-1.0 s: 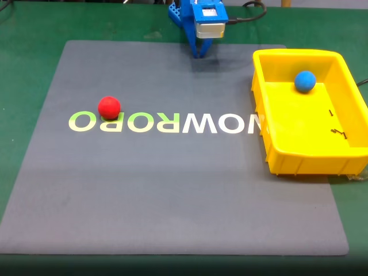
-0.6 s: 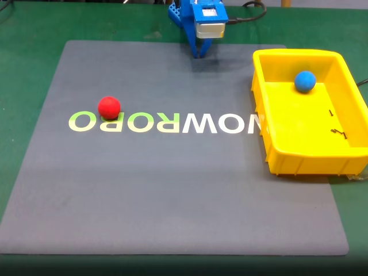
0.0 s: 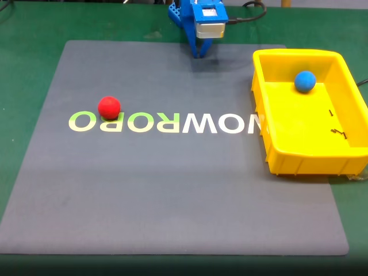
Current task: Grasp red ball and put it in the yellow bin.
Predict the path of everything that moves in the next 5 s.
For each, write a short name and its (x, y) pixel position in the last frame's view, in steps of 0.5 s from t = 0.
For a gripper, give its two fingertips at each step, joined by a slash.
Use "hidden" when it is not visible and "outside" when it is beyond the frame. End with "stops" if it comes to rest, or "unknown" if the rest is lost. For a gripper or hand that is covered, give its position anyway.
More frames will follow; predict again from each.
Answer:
blue gripper: (195, 57)/(201, 57) (195, 57)/(201, 57) (195, 57)/(201, 57) outside outside (102, 43)/(144, 56) (89, 68)/(131, 79) (85, 87)/(126, 98) (88, 98)/(129, 108) (92, 106)/(129, 115) (96, 110)/(128, 118)

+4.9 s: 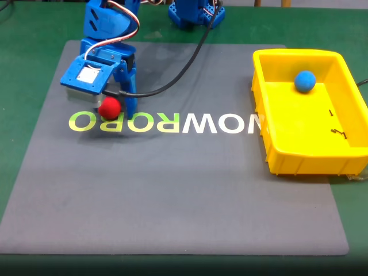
red ball: (109, 108) (105, 106) (137, 89) (223, 46) (301, 17) (317, 55) (307, 106) (306, 108) stops
blue gripper: (96, 110)/(130, 118) (95, 109)/(119, 117) (128, 93)/(148, 98) (214, 55)/(235, 52) (291, 30)/(314, 21) (311, 55)/(336, 43) (316, 56)/(354, 40) outside outside outside (191, 59)/(197, 59)

